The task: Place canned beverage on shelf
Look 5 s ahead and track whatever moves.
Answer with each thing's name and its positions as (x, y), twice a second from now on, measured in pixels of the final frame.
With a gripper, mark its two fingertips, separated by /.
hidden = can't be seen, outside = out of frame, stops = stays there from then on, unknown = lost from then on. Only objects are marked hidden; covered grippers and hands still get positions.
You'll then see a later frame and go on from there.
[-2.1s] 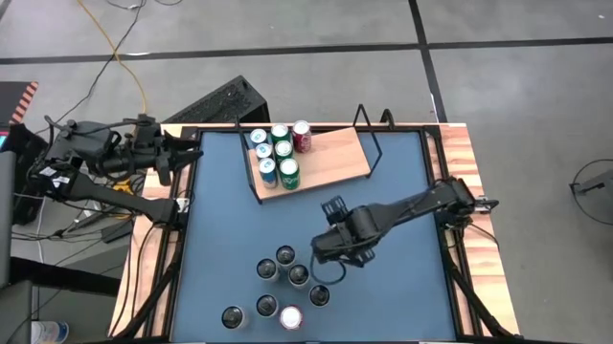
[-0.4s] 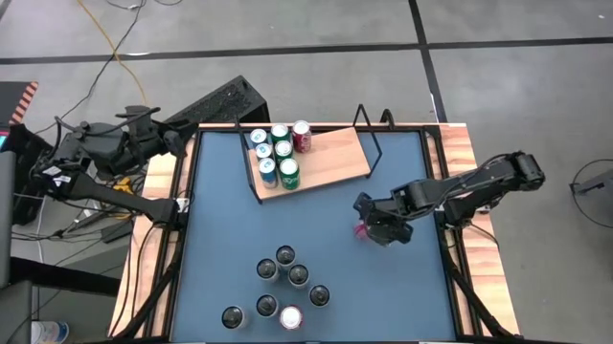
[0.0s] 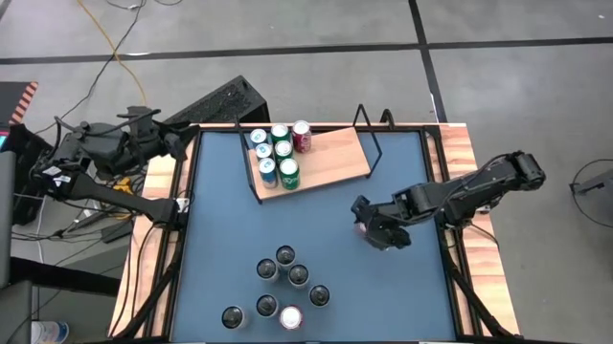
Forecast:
robot's left gripper: (194, 121)/(202, 126) (193, 120)/(201, 124) (195, 122)/(203, 127) (197, 123)/(205, 130) (197, 124)/(206, 131) (197, 125)/(206, 133) (196, 125)/(206, 133) (196, 125)/(205, 133) (197, 126)/(206, 133) (208, 130)/(218, 138) (210, 131)/(220, 138)
robot's right gripper: (372, 236)/(355, 222) (360, 227)/(357, 205) (365, 220)/(381, 210) (354, 235)/(373, 227) (375, 209)/(397, 202) (363, 212)/(384, 207) (364, 218)/(384, 215) (362, 218)/(378, 212) (367, 229)/(362, 212) (370, 230)/(358, 216) (367, 224)/(352, 208)

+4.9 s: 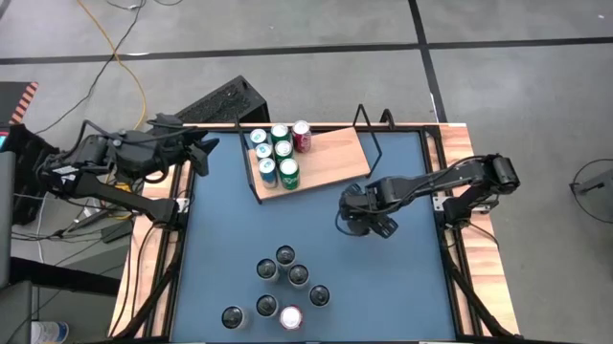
dark red soda can: hidden hidden (357, 222) (356, 223) (356, 222) (353, 217) (338, 192) (323, 168) (314, 157) (310, 157) (307, 159)
robot's right gripper: (369, 224)/(354, 208) (366, 226)/(356, 205) (358, 228)/(353, 206) (354, 225)/(352, 202) (354, 227)/(356, 206) (358, 228)/(359, 211) (348, 208)/(349, 191) (335, 173)/(335, 156) (318, 166)/(314, 151) (315, 162)/(312, 147) (312, 164)/(308, 149)

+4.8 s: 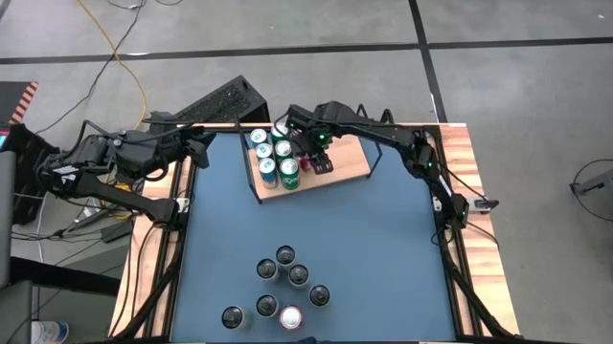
robot's left gripper: (206, 126)/(216, 132) (206, 126)/(216, 131) (206, 126)/(216, 132) (206, 127)/(217, 132) (206, 127)/(216, 133) (205, 127)/(216, 133) (205, 127)/(216, 133) (204, 125)/(215, 131) (206, 128)/(216, 134) (231, 152)/(239, 163) (244, 170)/(248, 182)
robot's right gripper: (313, 163)/(308, 148) (313, 166)/(308, 150) (312, 165)/(309, 146) (319, 161)/(317, 141) (324, 164)/(323, 156) (319, 177)/(319, 177) (311, 165)/(311, 165) (309, 157)/(309, 157) (314, 163)/(314, 163) (341, 183)/(341, 183) (331, 240)/(329, 219)

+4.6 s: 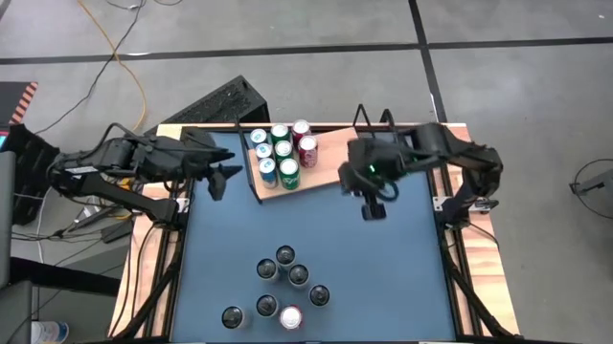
dark red soda can: (291, 317) (291, 317) (291, 317) (291, 317) (291, 317) (291, 317) (291, 317) hidden (299, 282) (316, 238) (327, 197)
robot's left gripper: (235, 155)/(242, 166) (244, 175)/(248, 186) (244, 179)/(247, 190) (242, 186)/(245, 197) (242, 181)/(245, 193) (241, 180)/(245, 192) (241, 180)/(245, 192) (240, 179)/(244, 190) (240, 179)/(245, 189) (240, 176)/(245, 187) (240, 172)/(245, 183)
robot's right gripper: (343, 192)/(343, 190) (327, 251)/(324, 228) (306, 304)/(299, 281) (288, 336)/(281, 306) (291, 339)/(283, 309) (290, 340)/(283, 312) (294, 336)/(287, 312) (295, 329)/(290, 309) (298, 313)/(292, 291) (322, 251)/(318, 227) (335, 194)/(332, 173)

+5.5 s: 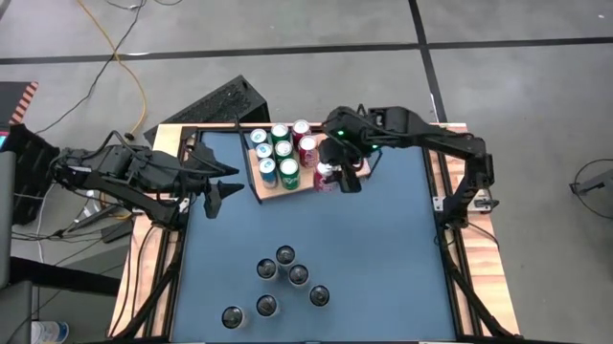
dark red soda can: (325, 178) (322, 176) (320, 173) (317, 171) stops
robot's left gripper: (240, 172)/(244, 185) (238, 160)/(244, 172) (236, 149)/(244, 160) stops
robot's right gripper: (325, 178)/(322, 160) (318, 164)/(314, 148) (314, 172)/(311, 157) (315, 172)/(312, 157) (313, 171)/(309, 156) (311, 174)/(308, 159) (314, 173)/(310, 158) (315, 177)/(311, 158) (323, 175)/(320, 157) (329, 163)/(327, 147) (330, 180)/(330, 179)

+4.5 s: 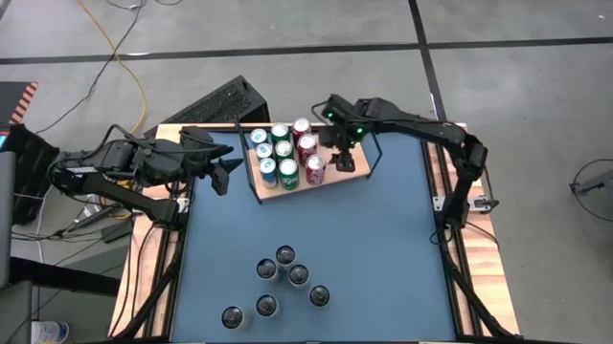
robot's left gripper: (235, 148)/(243, 159) (235, 148)/(243, 158) (234, 146)/(243, 157) (234, 147)/(243, 157) (234, 146)/(242, 156) (235, 147)/(243, 159) (239, 156)/(245, 170) stops
robot's right gripper: (329, 163)/(327, 147) (330, 180)/(330, 179) (321, 173)/(321, 173) (322, 169)/(322, 169) (326, 170)/(326, 170) (346, 220)/(345, 218) (340, 284)/(335, 259) (327, 313)/(317, 283) (316, 318)/(307, 289) (315, 321)/(307, 291) (322, 313)/(314, 284)

